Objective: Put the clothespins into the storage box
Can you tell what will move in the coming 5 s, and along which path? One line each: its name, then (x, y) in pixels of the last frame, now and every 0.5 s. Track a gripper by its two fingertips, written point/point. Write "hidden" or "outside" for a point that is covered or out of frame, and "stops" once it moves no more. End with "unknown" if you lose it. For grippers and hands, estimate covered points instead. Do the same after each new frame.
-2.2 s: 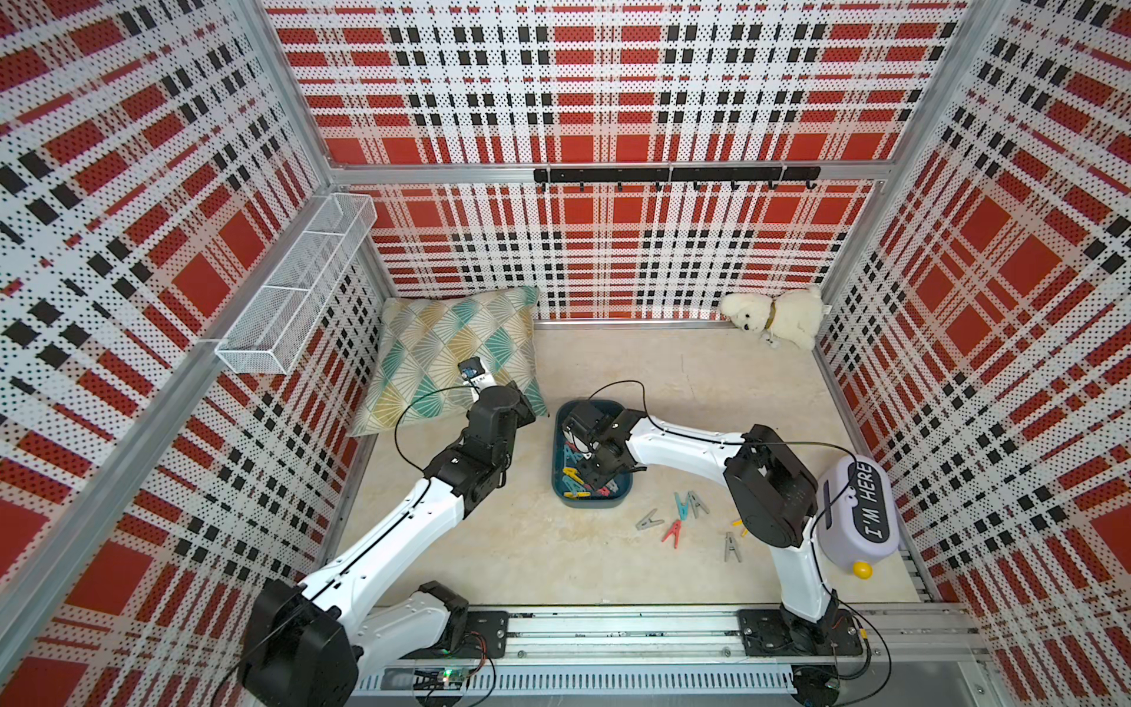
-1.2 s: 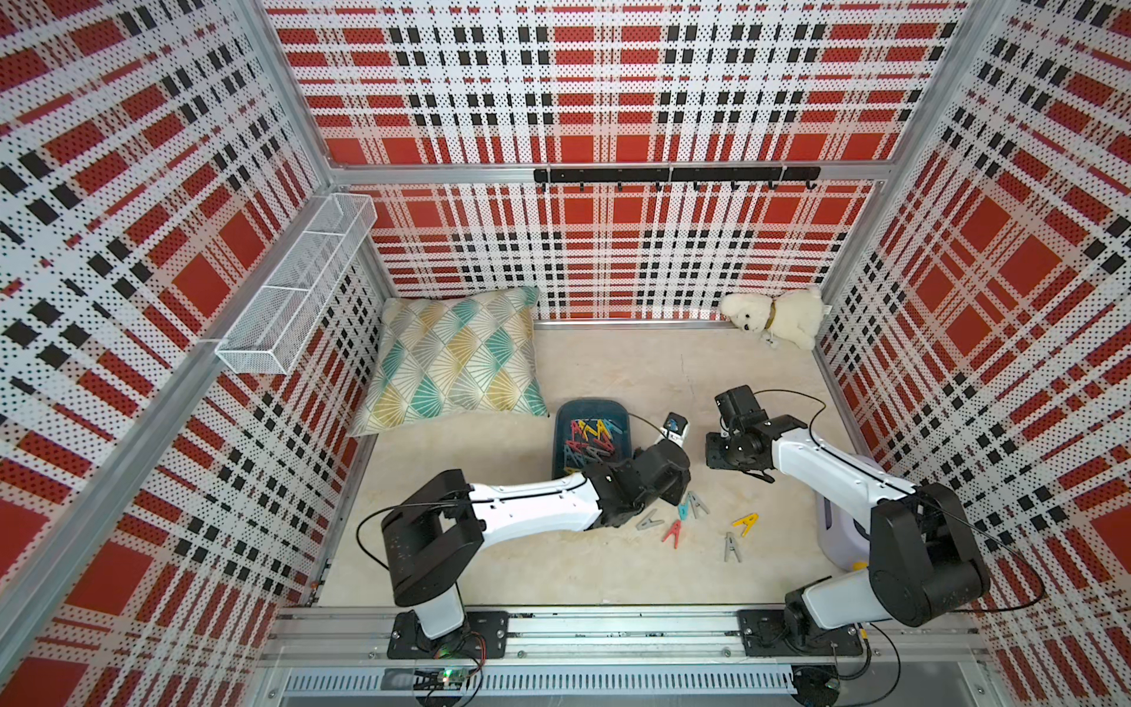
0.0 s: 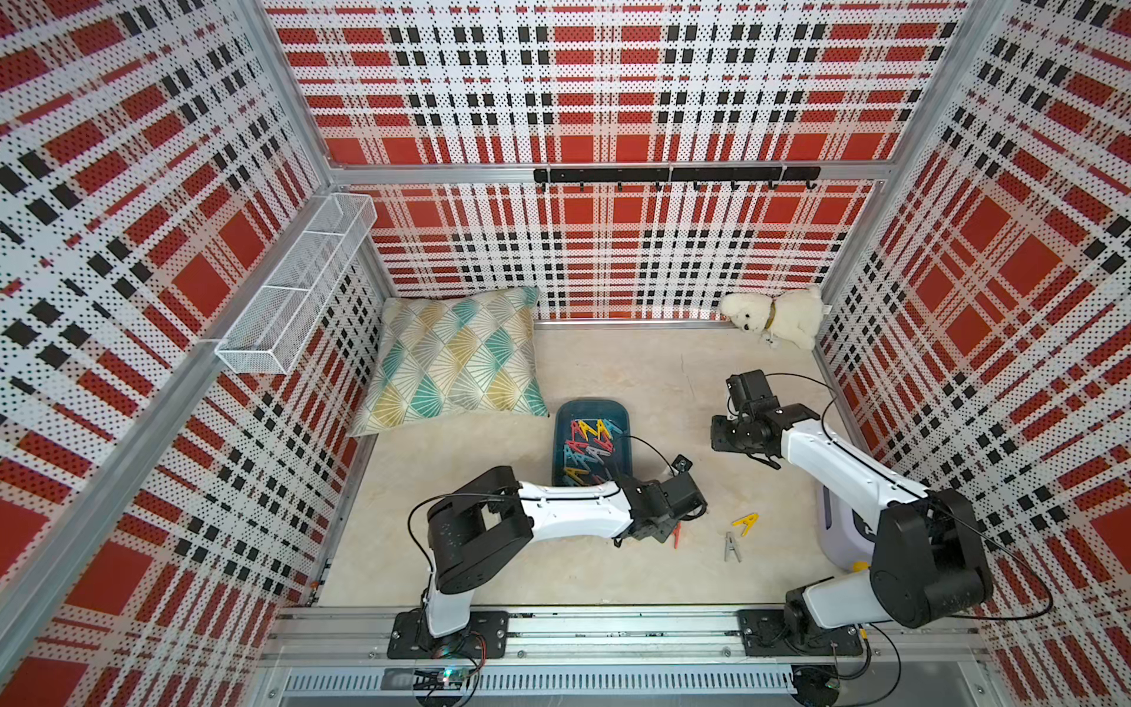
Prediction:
robot's left gripper: (649, 503)/(662, 513) (645, 510)/(656, 519) (652, 511)/(654, 513) (634, 436)/(636, 436) (607, 439)/(609, 439) (616, 437)/(619, 437) (615, 430)/(624, 430) (577, 416)/(592, 416) (557, 417)/(573, 416) (550, 412)/(566, 411) (548, 411)/(564, 409)
robot's right gripper: (714, 437)/(727, 438) (713, 437)/(726, 439) (712, 438)/(724, 439) (709, 439)/(722, 441) (700, 437)/(713, 438) (695, 439)/(708, 439) (689, 438)/(702, 438) (689, 477)/(703, 475) (705, 514)/(720, 515) (699, 513)/(714, 512) (698, 504)/(700, 504)

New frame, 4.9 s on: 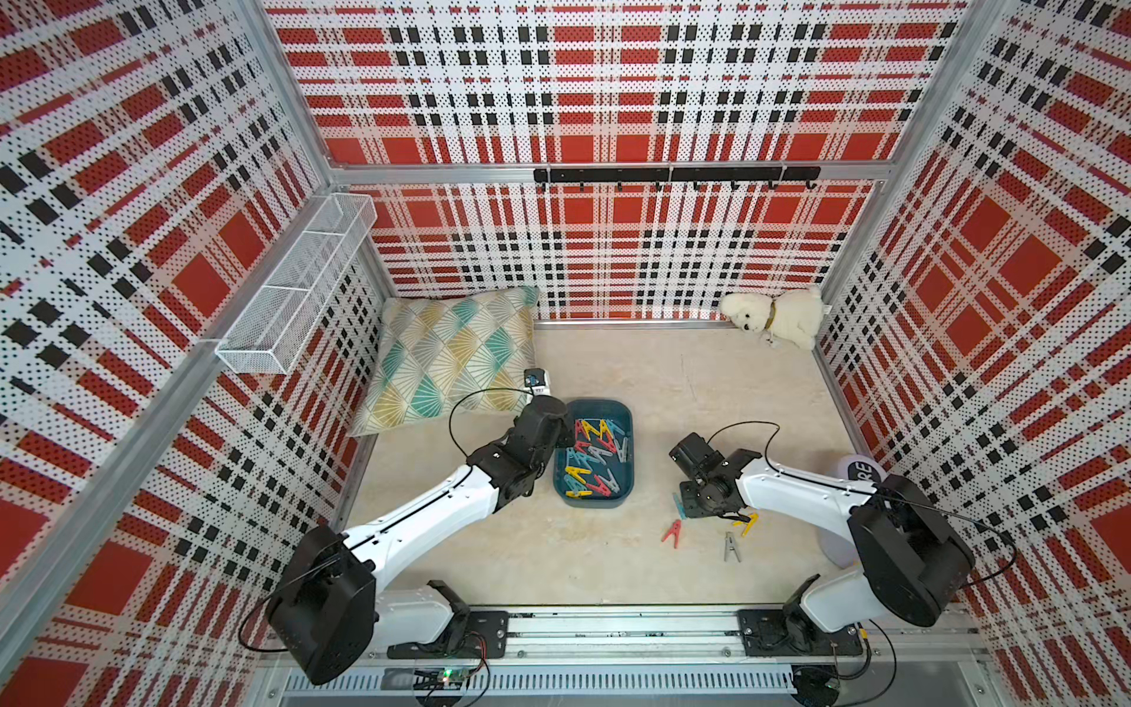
robot's left gripper: (549, 410)/(565, 409) (546, 412)/(562, 410) (519, 406)/(536, 402) stops
robot's right gripper: (697, 505)/(702, 504) (684, 472)/(686, 472) (611, 429)/(613, 428) (593, 428)/(595, 428) (603, 435)/(606, 434) (603, 431)/(614, 429) (677, 460)/(690, 460) (670, 486)/(682, 485) (675, 497)/(680, 497) (668, 454)/(671, 453) (591, 435)/(594, 434)

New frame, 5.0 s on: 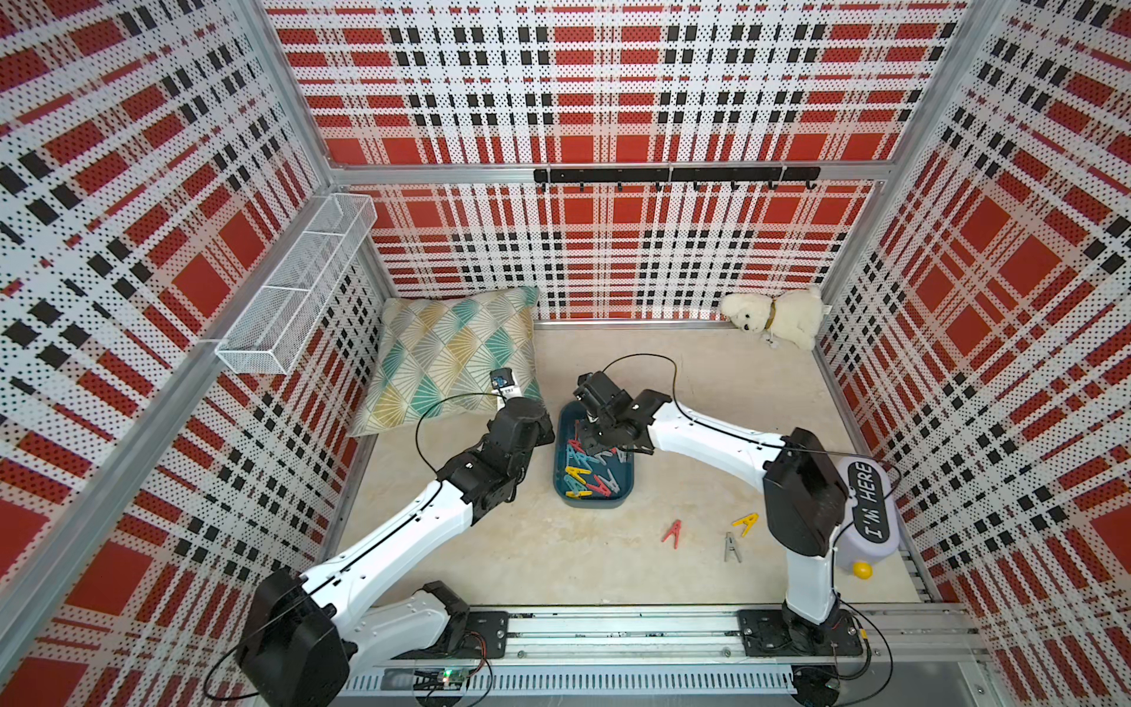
red clothespin: (672, 532) (672, 532) (672, 532) (672, 532) (672, 532) hidden hidden hidden hidden hidden (590, 490)
robot's left gripper: (523, 407)/(540, 403) (515, 405)/(532, 401) (513, 404)/(530, 400) (526, 409)/(543, 405) (523, 408)/(540, 404) (522, 406)/(539, 402) (523, 406)/(539, 402) (523, 404)/(540, 400) (525, 399)/(542, 395) (500, 394)/(518, 388) (496, 395)/(514, 388)
robot's right gripper: (591, 435)/(594, 434) (582, 437)/(586, 436) (599, 432)/(610, 431) (667, 492)/(681, 491) (668, 533)/(683, 530) (675, 545)/(688, 543) (677, 540)/(680, 539) (662, 465)/(664, 465) (595, 468)/(597, 467) (589, 499)/(592, 496) (591, 493)/(599, 486)

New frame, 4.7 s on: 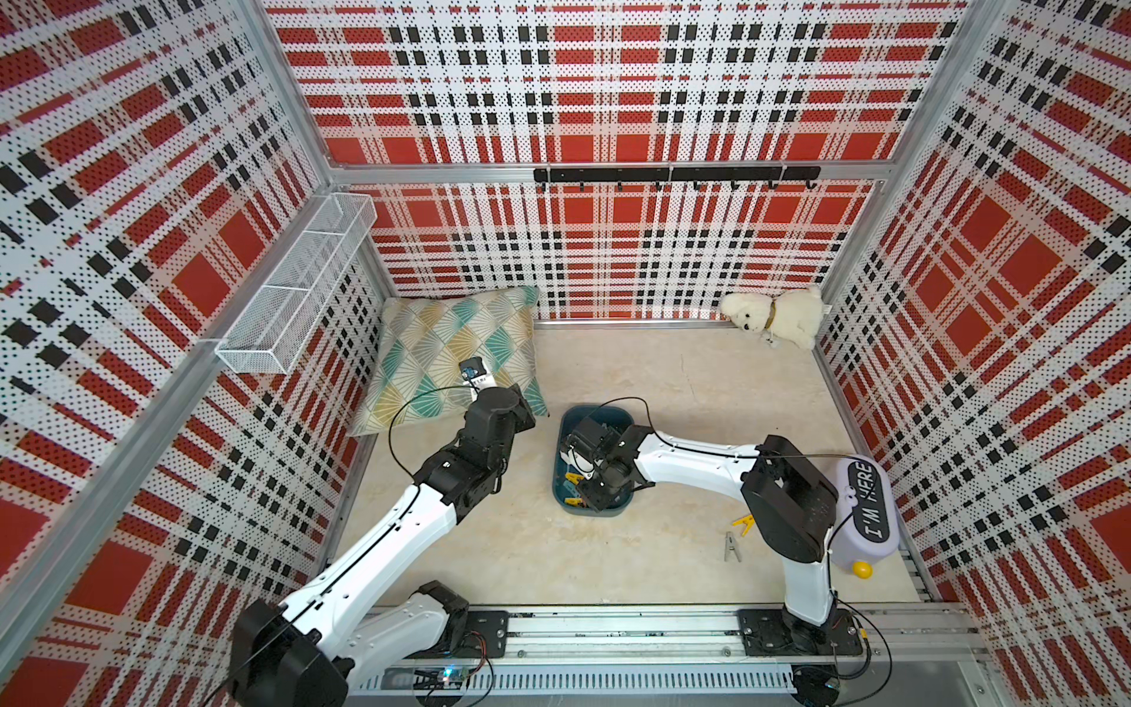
grey clothespin: (732, 548) (732, 548) (732, 548) hidden hidden hidden hidden hidden hidden (599, 470) (599, 470)
robot's right gripper: (588, 502)/(593, 497) (619, 461)/(630, 455) (705, 528)/(720, 530) (718, 557)/(733, 560) (720, 561)/(727, 562) (693, 513)/(694, 513) (609, 485)/(610, 485) (607, 480)/(608, 480) (599, 478)/(606, 476) (647, 447)/(657, 447) (716, 513)/(730, 516)

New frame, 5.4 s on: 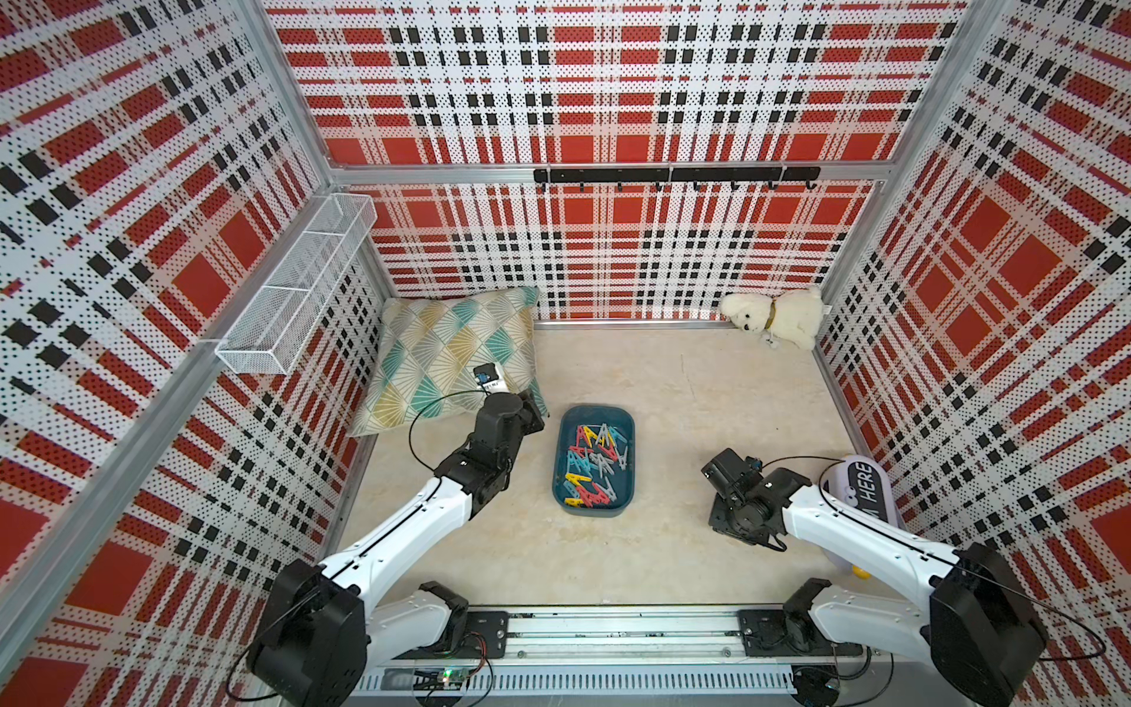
yellow clothespin: hidden hidden hidden hidden (642, 428) (583, 435) hidden hidden (583, 484) stops
robot's left gripper: (516, 397)/(532, 392) (516, 398)/(532, 394) (515, 397)/(531, 392) (515, 397)/(531, 392) (519, 398)/(535, 393) (511, 396)/(526, 390) (505, 395)/(521, 389) (507, 395)/(523, 389) (509, 394)/(525, 389) (507, 390)/(522, 384) (481, 377)/(520, 359)
robot's right gripper: (722, 523)/(736, 529) (724, 519)/(739, 526) (730, 519)/(744, 526) (731, 512)/(732, 513) (638, 449)/(640, 449) (584, 454)/(585, 454) (591, 483)/(592, 483) (610, 506)/(611, 506) (617, 510)/(621, 506) (606, 475)/(619, 466) (684, 391)/(726, 387)

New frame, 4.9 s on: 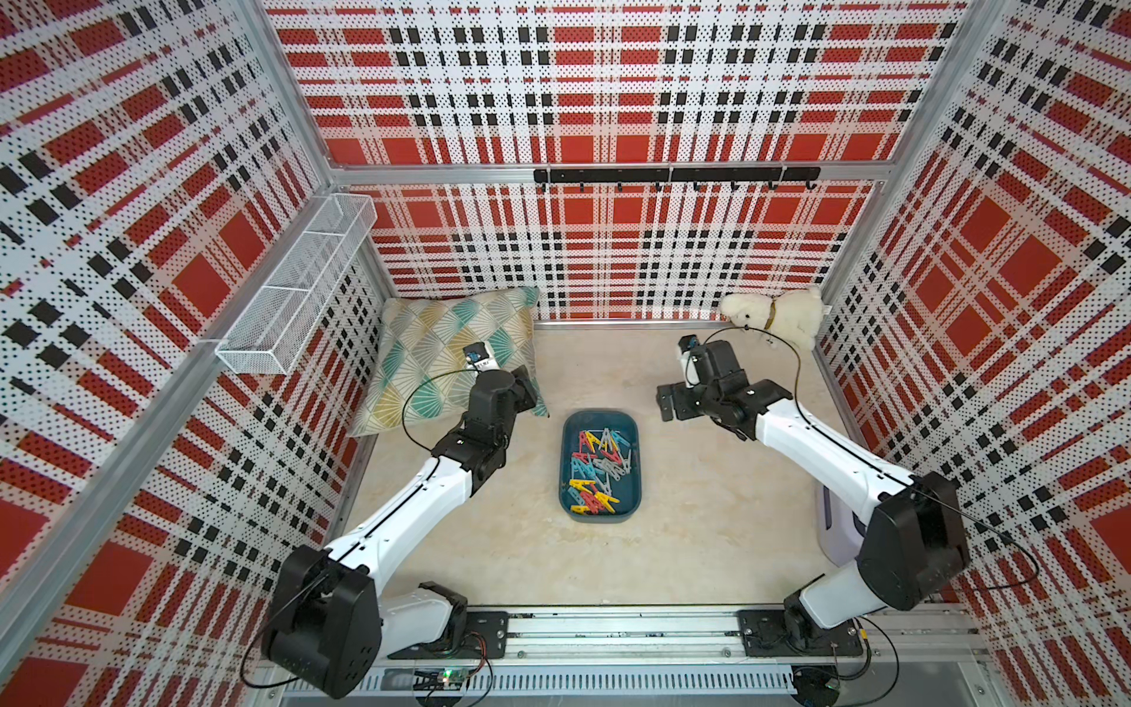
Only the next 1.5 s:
robot's left gripper: (499, 378)/(524, 368) (421, 406)/(461, 381) (419, 433)/(463, 418) (433, 420)/(478, 410)
robot's right gripper: (657, 399)/(697, 390) (746, 404)/(790, 408) stops

